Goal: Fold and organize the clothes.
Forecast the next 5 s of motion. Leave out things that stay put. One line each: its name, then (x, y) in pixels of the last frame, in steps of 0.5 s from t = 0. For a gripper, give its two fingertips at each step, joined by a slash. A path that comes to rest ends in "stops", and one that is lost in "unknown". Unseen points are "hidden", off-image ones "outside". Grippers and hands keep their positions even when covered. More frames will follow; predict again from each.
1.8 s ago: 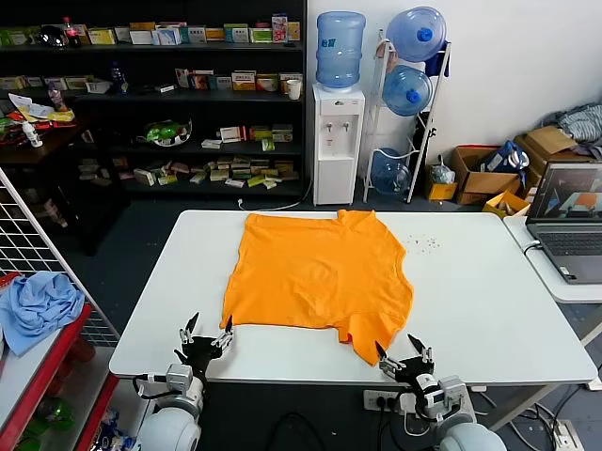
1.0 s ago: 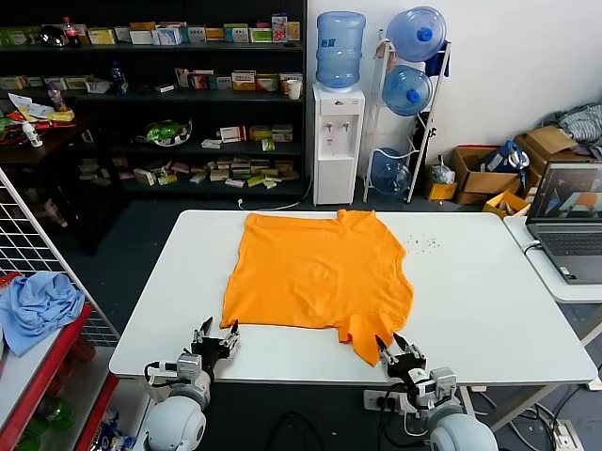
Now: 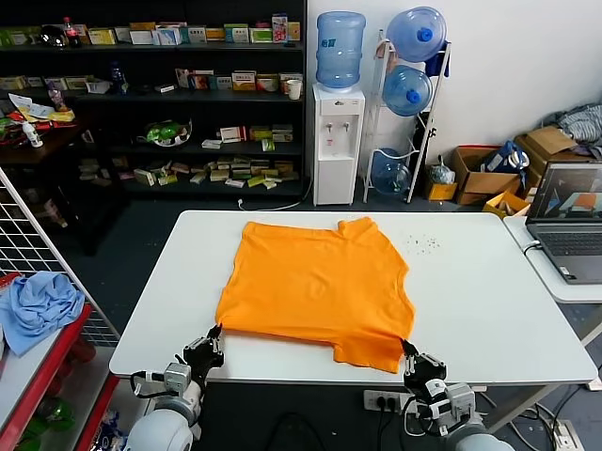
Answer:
orange T-shirt: (318, 287) (322, 283) (323, 273) (323, 273) (323, 272) (323, 272) (323, 275) (325, 284) (333, 299) (337, 305) (337, 305)
robot's left gripper: (218, 323)/(220, 323) (226, 309)/(229, 310) (231, 293)/(233, 293) (232, 284)/(240, 286) (213, 297)/(240, 303) (210, 300)/(236, 304) (221, 304)/(228, 305) (217, 313)/(219, 314) (226, 335)/(228, 335) (221, 332)/(242, 337) (224, 284)/(257, 291)
robot's right gripper: (409, 340)/(406, 340) (411, 313)/(408, 314) (402, 286)/(400, 287) (402, 283)/(392, 286) (425, 297)/(396, 305) (422, 311)/(402, 317) (414, 320)/(411, 321) (428, 326)/(426, 327) (442, 340)/(437, 342) (456, 322)/(430, 330) (449, 273)/(416, 279)

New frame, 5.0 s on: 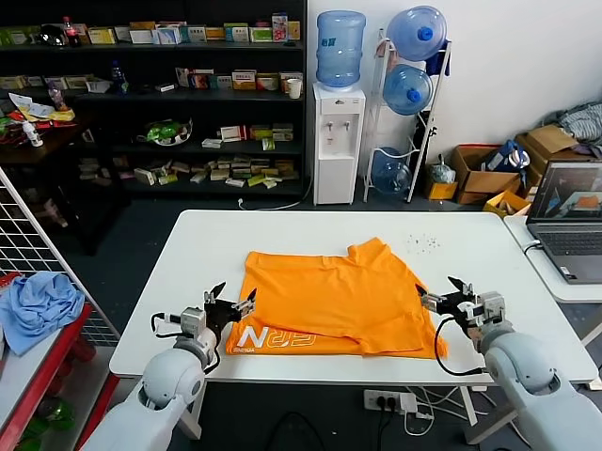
orange T-shirt: (337, 305) (337, 305) (337, 305) (336, 305) (332, 301) (330, 300) (328, 303) (329, 315) (332, 319) stops
robot's left gripper: (224, 284)/(257, 291) (238, 253)/(267, 258) (244, 254)/(271, 257) (248, 260)/(268, 262) (258, 259)/(263, 259) (254, 255)/(255, 255) (243, 262)/(245, 262) (246, 293)/(248, 293) (233, 296)/(250, 299) (226, 308)/(258, 309) (239, 318)/(257, 318)
robot's right gripper: (449, 273)/(416, 279) (429, 246)/(401, 250) (411, 248)/(385, 251) (397, 257)/(382, 259) (388, 250)/(386, 251) (394, 246)/(392, 246) (410, 261)/(407, 262) (424, 301)/(422, 302) (437, 308)/(418, 314) (439, 308)/(406, 318) (442, 297)/(408, 307)

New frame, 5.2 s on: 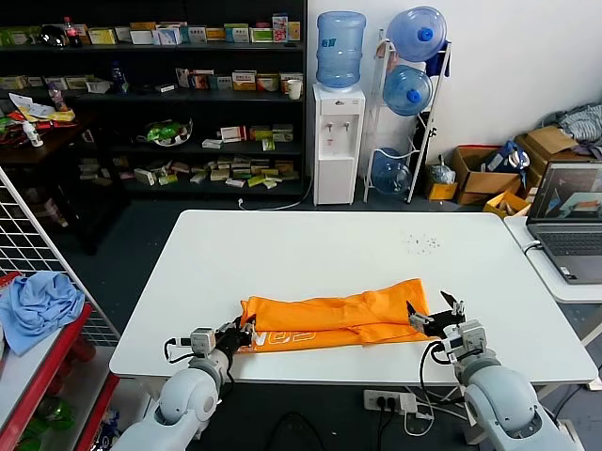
orange T-shirt: (332, 319) (307, 313) (267, 306) (277, 304) (293, 305) (298, 306) stops
robot's left gripper: (244, 316)/(255, 316) (220, 300)/(223, 300) (168, 280)/(170, 281) (225, 277)/(227, 277) (295, 284)/(297, 283) (322, 286)/(336, 283) (276, 289)/(306, 282) (239, 303)/(267, 301) (244, 303)/(270, 301) (254, 304)/(274, 304) (262, 301)/(267, 301)

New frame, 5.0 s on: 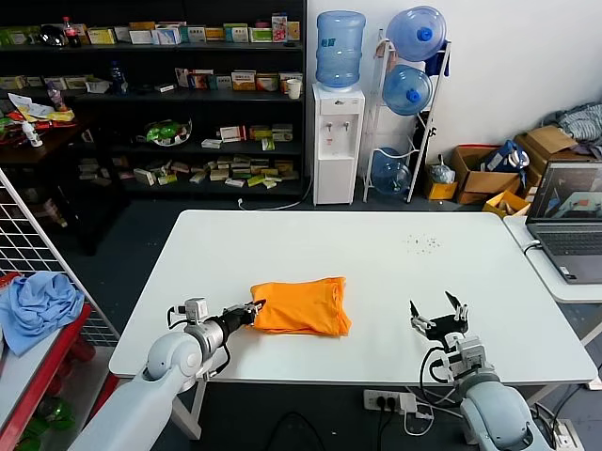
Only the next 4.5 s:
orange T-shirt: (300, 306) (258, 305) (173, 290) (88, 275) (119, 285) (151, 288) (202, 289) (242, 288) (260, 288) (278, 288)
robot's left gripper: (262, 301)/(267, 301) (226, 301)/(229, 301) (135, 277)/(137, 277) (66, 251)/(69, 252) (98, 254)/(101, 256) (172, 274)/(175, 276) (234, 284)/(236, 285) (292, 275)/(295, 275) (316, 265)/(336, 263) (251, 274)/(286, 280)
robot's right gripper: (449, 295)/(413, 303) (438, 291)/(402, 300) (426, 285)/(391, 296) (420, 284)/(385, 295) (424, 288)/(389, 299) (435, 296)/(399, 307) (442, 301)/(405, 311) (452, 300)/(415, 309) (453, 295)/(416, 302) (455, 285)/(418, 291)

